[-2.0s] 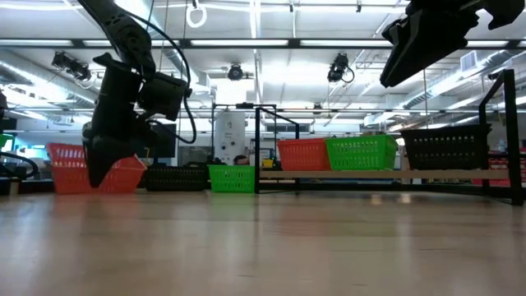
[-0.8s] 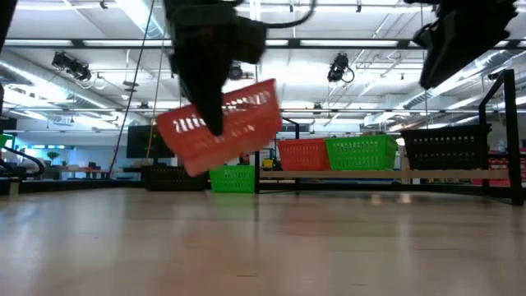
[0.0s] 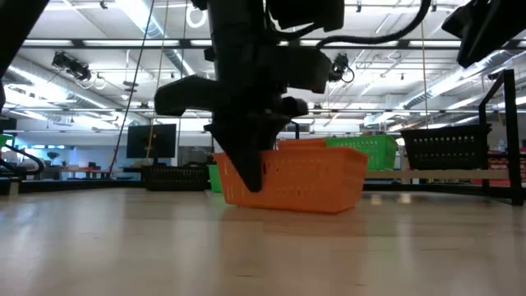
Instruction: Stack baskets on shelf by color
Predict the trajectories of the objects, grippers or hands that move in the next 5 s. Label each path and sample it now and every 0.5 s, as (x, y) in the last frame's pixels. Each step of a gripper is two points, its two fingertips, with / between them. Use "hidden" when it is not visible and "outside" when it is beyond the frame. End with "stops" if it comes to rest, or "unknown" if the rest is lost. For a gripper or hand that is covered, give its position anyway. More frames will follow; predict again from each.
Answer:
green plastic basket: (2, 142) (2, 142) (2, 142) (2, 142) (2, 142) (2, 142) (2, 142) (2, 142) (2, 142) (8, 156) (49, 152)
robot's left gripper: (258, 190)/(253, 192) (268, 160)/(253, 166) (238, 85)/(229, 87) (272, 70)/(272, 67) (225, 94)/(224, 88) (145, 81)/(137, 67) outside outside outside outside outside
robot's right gripper: (473, 60)/(461, 66) (472, 61)/(459, 67) (480, 58)/(458, 65) (449, 71)/(416, 76) (378, 106)/(347, 101) (365, 110)/(333, 105) (376, 122)/(343, 115) (381, 125)/(349, 119) (387, 129)/(355, 124) stops

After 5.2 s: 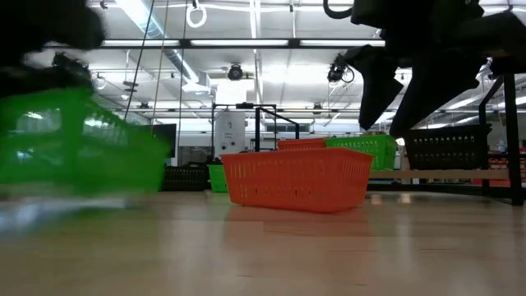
green plastic basket: (76, 146) (139, 130) (203, 113) (266, 96) (271, 95) (277, 83) (295, 88) (325, 91) (363, 93) (362, 111) (362, 114)
robot's left gripper: outside (112, 122)/(112, 122) (204, 96)/(204, 96) (229, 122)/(229, 122) (231, 122)/(230, 122) (234, 109)/(233, 109) (254, 102)/(246, 103) (238, 50)/(224, 48) (226, 34)/(215, 30) (219, 39)/(209, 35) (217, 41)/(207, 37)
robot's right gripper: (392, 136)/(362, 129) (394, 158)/(365, 148) (406, 160)/(375, 152) (382, 93)/(366, 87) (320, 56)/(307, 54) (314, 78)/(300, 78) (331, 89)/(330, 89) (363, 109)/(363, 109) (393, 87)/(392, 87) (392, 105)/(392, 105) (391, 106)/(387, 106)

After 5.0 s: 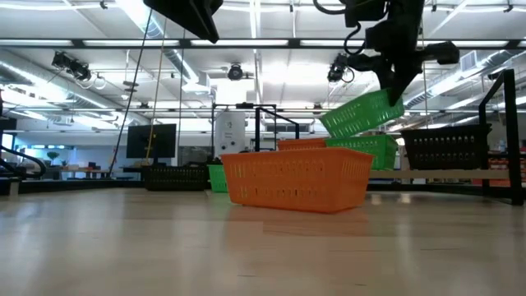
orange plastic basket: (297, 180) (297, 180) (297, 180) (297, 180) (297, 180) (297, 180) (297, 180) (297, 180) (297, 180) (297, 180) (299, 161)
green plastic basket: (362, 114) (363, 127) (363, 129) (363, 132) (364, 140) (364, 150) stops
robot's left gripper: (217, 41)/(207, 37) (218, 40)/(209, 36) (220, 38)/(212, 34) (220, 38)/(212, 34) (220, 38)/(212, 34) (221, 39)/(214, 34) (205, 76)/(198, 73) (210, 102)/(205, 98) (195, 70)/(191, 62) (192, 76)/(188, 68) (202, 34)/(201, 25)
robot's right gripper: (391, 106)/(387, 106) (393, 118)/(385, 118) (389, 121)/(374, 119) (388, 120)/(386, 120) (391, 120)/(386, 120) (390, 120)/(383, 119) (392, 96)/(384, 98) (370, 83)/(343, 85) (376, 125)/(339, 127) (380, 176)/(348, 173) (356, 173)/(350, 171)

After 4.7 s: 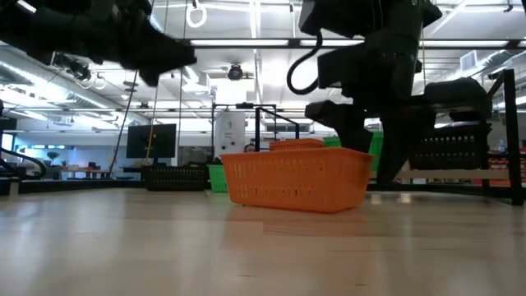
orange plastic basket: (297, 180) (301, 148) (304, 115) (307, 93) (307, 109) (306, 125) (301, 120) (298, 116) (298, 115) (300, 116) (302, 128)
robot's left gripper: (196, 61)/(194, 53) (203, 41)/(204, 34) (214, 26)/(215, 20) (216, 17)/(217, 11) (215, 35)/(217, 30) (215, 37)/(217, 32) stops
robot's right gripper: (379, 190)/(352, 186) (357, 172)/(353, 172) (318, 94)/(318, 94) (307, 81)/(308, 82) (308, 112)/(308, 112) (304, 123)/(304, 123) (298, 115)/(299, 115) (295, 101)/(295, 102) (295, 99)/(296, 99) (302, 105)/(303, 105) (303, 121)/(304, 121)

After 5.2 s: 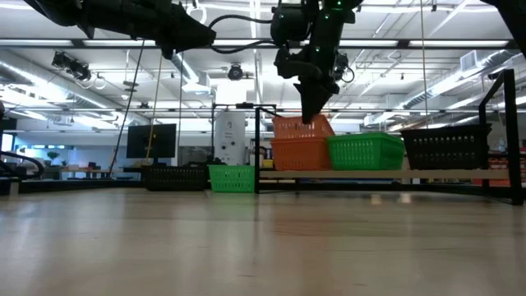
orange plastic basket: (303, 132) (302, 150) stops
robot's left gripper: (215, 41)/(216, 35) (215, 41)/(216, 35) (215, 42)/(216, 36) (214, 45)/(216, 39) (214, 48)/(215, 43) (214, 49)/(215, 44) (199, 85)/(201, 83) (197, 117)/(200, 116) (186, 132)/(190, 133) (171, 145)/(168, 146) (137, 153)/(130, 154)
robot's right gripper: (305, 124)/(307, 124) (297, 136)/(299, 136) (282, 130)/(285, 131) (315, 132)/(316, 135) (326, 158)/(326, 155) (305, 154)/(307, 152) (309, 133)/(310, 131) (313, 72)/(315, 71) (350, 9)/(349, 14) outside outside

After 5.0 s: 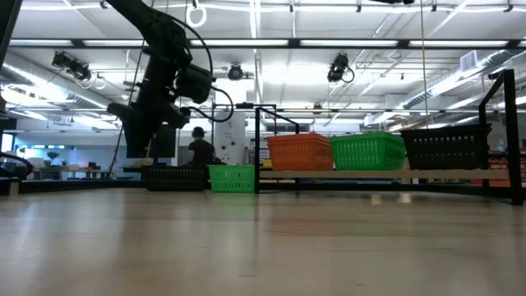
black plastic basket: (175, 178) (175, 178) (179, 178) (175, 178) (164, 178) (217, 136) (307, 59) (363, 68) (379, 92) (358, 101) (349, 106)
robot's left gripper: (137, 153)/(130, 154) (153, 158)/(138, 159) (153, 170)/(139, 173) (146, 172)/(137, 173) (143, 173)/(142, 173) (193, 120)/(192, 120) (286, 48)/(286, 48) (349, 56)/(348, 56) (372, 78)/(372, 78) (343, 92)/(342, 93) (334, 95)/(333, 96)
robot's right gripper: outside (350, 42)/(355, 40) (343, 63)/(347, 62) (340, 62)/(344, 61) (337, 54)/(341, 54) (352, 29)/(355, 31) (377, 10)/(378, 15) (387, 25)/(389, 29) (397, 40)/(396, 44) (389, 45)/(383, 48) (376, 63)/(366, 63)

